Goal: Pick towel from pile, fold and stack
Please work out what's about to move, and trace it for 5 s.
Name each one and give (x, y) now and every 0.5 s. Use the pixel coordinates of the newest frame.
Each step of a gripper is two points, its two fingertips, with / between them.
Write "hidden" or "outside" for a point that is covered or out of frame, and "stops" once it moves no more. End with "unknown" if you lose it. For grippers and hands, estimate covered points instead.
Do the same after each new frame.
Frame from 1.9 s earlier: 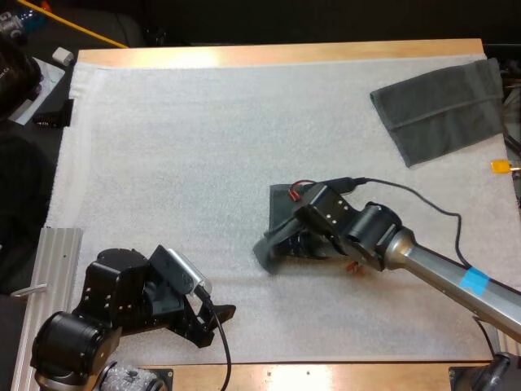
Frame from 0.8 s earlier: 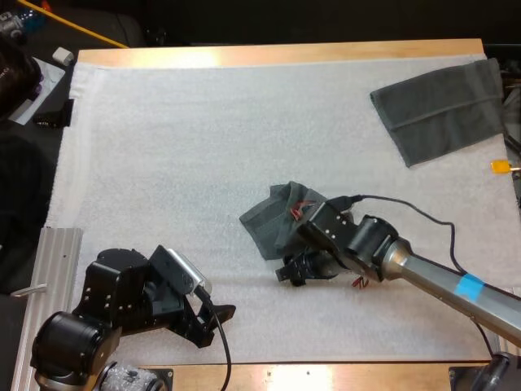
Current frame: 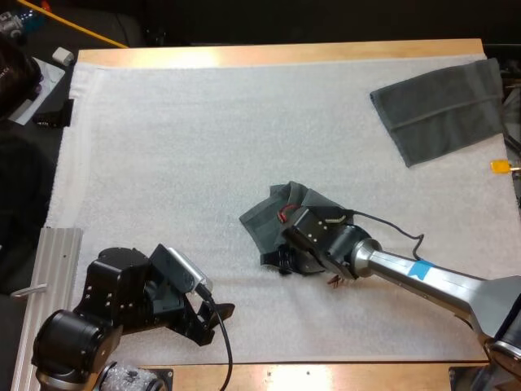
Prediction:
dark gray towel: (289, 219) (289, 213) (270, 194) (292, 204) (292, 204) (292, 204) (292, 204) (295, 207) (299, 212) (300, 211) (299, 205)
left gripper: (234, 306)/(213, 334) (234, 306)/(213, 334) (234, 306)/(213, 334) (233, 304)/(213, 333) (229, 297)/(213, 326) (228, 293)/(213, 323) (226, 290)/(213, 320) (226, 289)/(213, 319) (227, 289)/(213, 319) (228, 287)/(214, 318) (229, 285)/(214, 317)
right gripper: (261, 260)/(280, 270) (256, 242)/(262, 245) (252, 206)/(256, 210) (282, 229)/(290, 235) (291, 238)/(311, 248) (289, 241)/(302, 248) (287, 244)/(294, 248) (285, 244)/(290, 247) (284, 241)/(288, 245) (294, 252)/(302, 258) (312, 273)/(326, 280)

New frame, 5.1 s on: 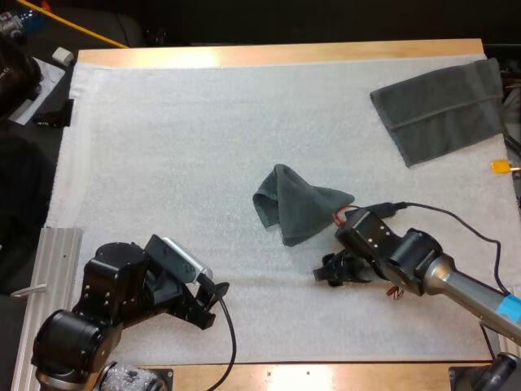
right gripper: (314, 275)/(330, 283) (316, 245)/(331, 257) (313, 229)/(324, 239) (305, 211)/(310, 215) (299, 194)/(305, 198) (314, 213)/(326, 224) (317, 219)/(328, 233) (313, 212)/(323, 226) (311, 202)/(319, 214) (310, 193)/(316, 200) (311, 193)/(318, 202)

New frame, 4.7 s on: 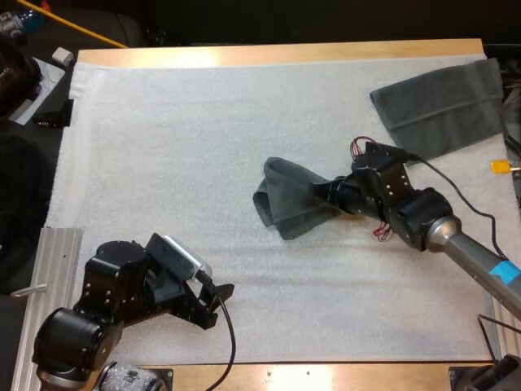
right gripper: (309, 188)/(314, 193) (312, 198)/(321, 209) (312, 199)/(321, 213) (309, 189)/(315, 199) (309, 183)/(314, 191) (313, 189)/(321, 199) (315, 203)/(326, 220) (306, 199)/(315, 216) (300, 191)/(307, 201) (298, 176)/(303, 182) (302, 185)/(313, 198)

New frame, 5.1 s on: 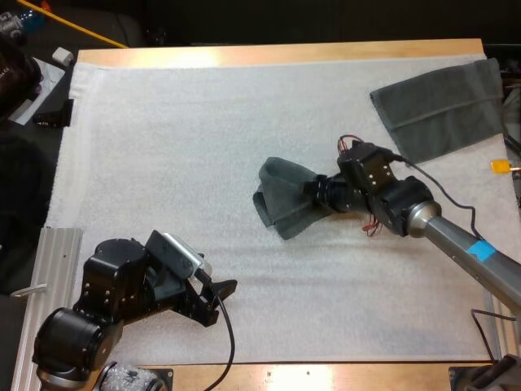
dark gray towel: (297, 198) (300, 193) (303, 187) (319, 173) (314, 186) (312, 229) (295, 247) (291, 251) stops
left gripper: (237, 282)/(217, 314) (237, 282)/(217, 314) (237, 282)/(217, 314) (237, 282)/(217, 313) (237, 280)/(217, 313) (238, 281)/(217, 313) (238, 281)/(217, 313) (237, 282)/(217, 314) (237, 284)/(217, 316) (235, 289)/(216, 319) (234, 293)/(216, 322)
right gripper: (304, 188)/(316, 203) (303, 183)/(312, 194) (303, 179)/(309, 186) (309, 173)/(313, 178) (311, 191)/(315, 197) (293, 243)/(299, 249) (260, 263)/(276, 274) (284, 256)/(302, 265) (314, 251)/(330, 263) (310, 256)/(326, 268) (298, 251)/(313, 263)

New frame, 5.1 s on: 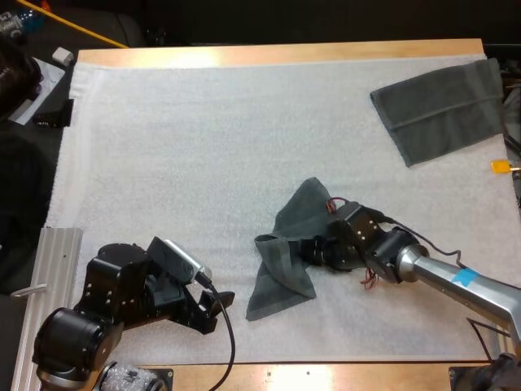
dark gray towel: (291, 251) (292, 251) (301, 247) (273, 200) (252, 199) (248, 201) (248, 201) (248, 201) (248, 201) (248, 201) (260, 211)
left gripper: (234, 293)/(216, 322) (234, 293)/(216, 322) (234, 293)/(216, 322) (234, 293)/(216, 322) (234, 293)/(216, 322) (229, 288)/(215, 316) (223, 283)/(214, 311) (221, 281)/(213, 308) stops
right gripper: (296, 248)/(309, 259) (292, 244)/(297, 248) (310, 237)/(314, 242) (269, 194)/(275, 199) (261, 212)/(275, 224) (277, 246)/(293, 259) (281, 255)/(296, 269) (269, 244)/(281, 257) (254, 235)/(262, 244) (254, 231)/(259, 241) (274, 243)/(279, 251)

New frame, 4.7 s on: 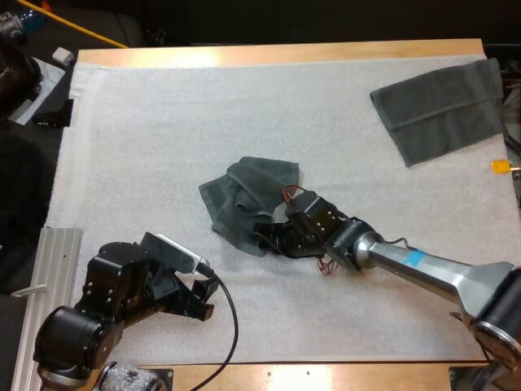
dark gray towel: (248, 201) (266, 216) (283, 230) (287, 234) (287, 235) (287, 235) (287, 235) (289, 234) (286, 240) (279, 245) (272, 242)
left gripper: (219, 280)/(213, 307) (220, 279)/(213, 307) (222, 276)/(214, 305) (233, 261)/(228, 285) (242, 247)/(244, 264) (246, 253)/(252, 262) (249, 262)/(253, 266) (242, 253)/(246, 264) (231, 243)/(231, 264) (228, 235)/(227, 257) (232, 219)/(233, 237)
right gripper: (254, 231)/(259, 240) (285, 249)/(289, 256) (313, 269)/(317, 273) (319, 278)/(323, 282) (321, 279)/(324, 283) (319, 279)/(323, 283) (318, 279)/(322, 283) (325, 270)/(328, 275) (338, 262)/(341, 268) (341, 252)/(343, 257) (332, 232)/(335, 238)

